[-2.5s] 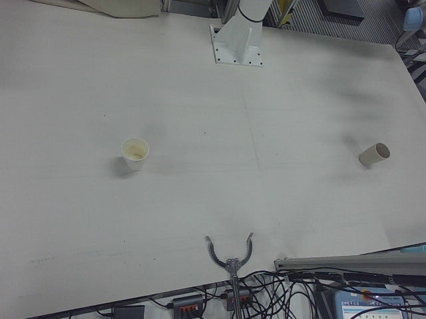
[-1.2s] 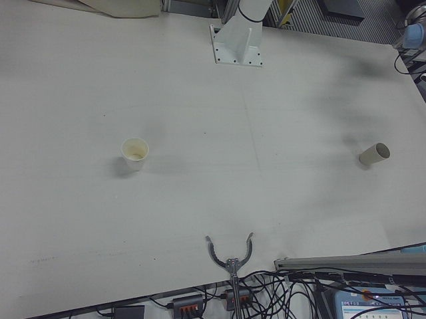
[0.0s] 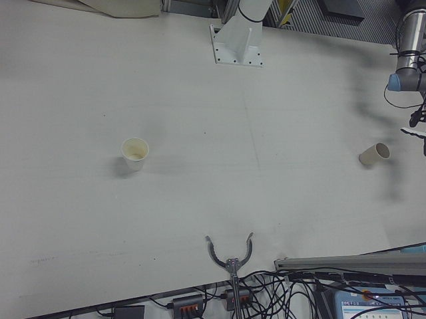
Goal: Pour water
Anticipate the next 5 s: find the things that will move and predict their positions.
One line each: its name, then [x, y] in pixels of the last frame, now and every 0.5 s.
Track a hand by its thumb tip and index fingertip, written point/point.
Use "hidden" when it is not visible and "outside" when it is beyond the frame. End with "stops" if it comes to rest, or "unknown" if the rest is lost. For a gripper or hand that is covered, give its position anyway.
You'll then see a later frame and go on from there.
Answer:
beige paper cup: [374, 154] [374, 154] [374, 154] [374, 154] [374, 154] [374, 154] [374, 154] [374, 154] [377, 152] [386, 145] [395, 138]
right robot hand: [401, 130]/[425, 174] [396, 133]/[422, 178] [391, 135]/[416, 179] [385, 134]/[408, 173] [379, 133]/[399, 168] [374, 132]/[392, 166] [371, 135]/[385, 164] [367, 140]/[377, 162] [366, 142]/[374, 158] [373, 138]/[381, 151] [380, 135]/[387, 144]

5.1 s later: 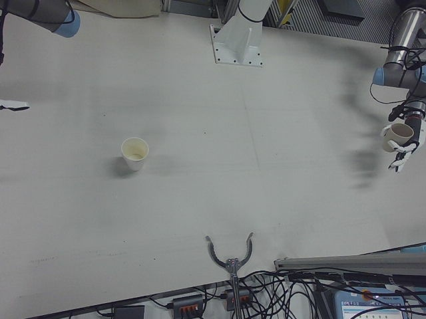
beige paper cup: [397, 137] [401, 135] [404, 133] [407, 131] [413, 131] stops
left robot hand: [29, 106]/[0, 173] [46, 112]/[15, 179] [62, 118]/[31, 185] [79, 124]/[45, 191] [80, 123]/[49, 189] [80, 124]/[49, 190] [80, 125]/[50, 191] [89, 128]/[60, 194] [109, 131]/[79, 195] [130, 133]/[99, 194] [148, 134]/[115, 191]
right robot hand: [381, 134]/[389, 142] [387, 128]/[392, 141] [393, 122]/[395, 140] [398, 115]/[398, 138] [401, 111]/[406, 138] [401, 115]/[406, 138] [401, 119]/[407, 138] stops

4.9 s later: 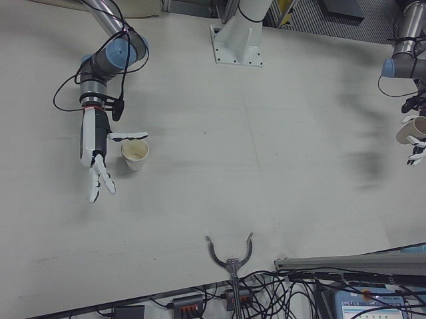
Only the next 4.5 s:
white paper cup: [135, 154] [135, 154] [135, 154] [135, 154] [135, 154] [135, 154] [136, 153] [139, 150] [144, 147] [149, 143]
beige paper cup: [413, 130] [413, 131] [413, 131] [413, 131] [413, 132] [412, 133] [412, 133] [401, 132] [375, 128] [348, 125]
left robot hand: [147, 135]/[114, 193] [149, 132]/[120, 186] [151, 129]/[126, 179] [152, 129]/[129, 177] [151, 132]/[130, 178] [151, 135]/[130, 179] [154, 138]/[138, 172] [161, 137]/[149, 162] [168, 133]/[154, 159] [174, 129]/[159, 155]
right robot hand: [401, 122]/[407, 137] [401, 122]/[407, 137] [401, 121]/[407, 137] [400, 121]/[407, 138] [400, 122]/[407, 139] [400, 122]/[406, 140] [399, 122]/[406, 140] [388, 121]/[394, 138] [362, 117]/[365, 134] [335, 113]/[336, 130]

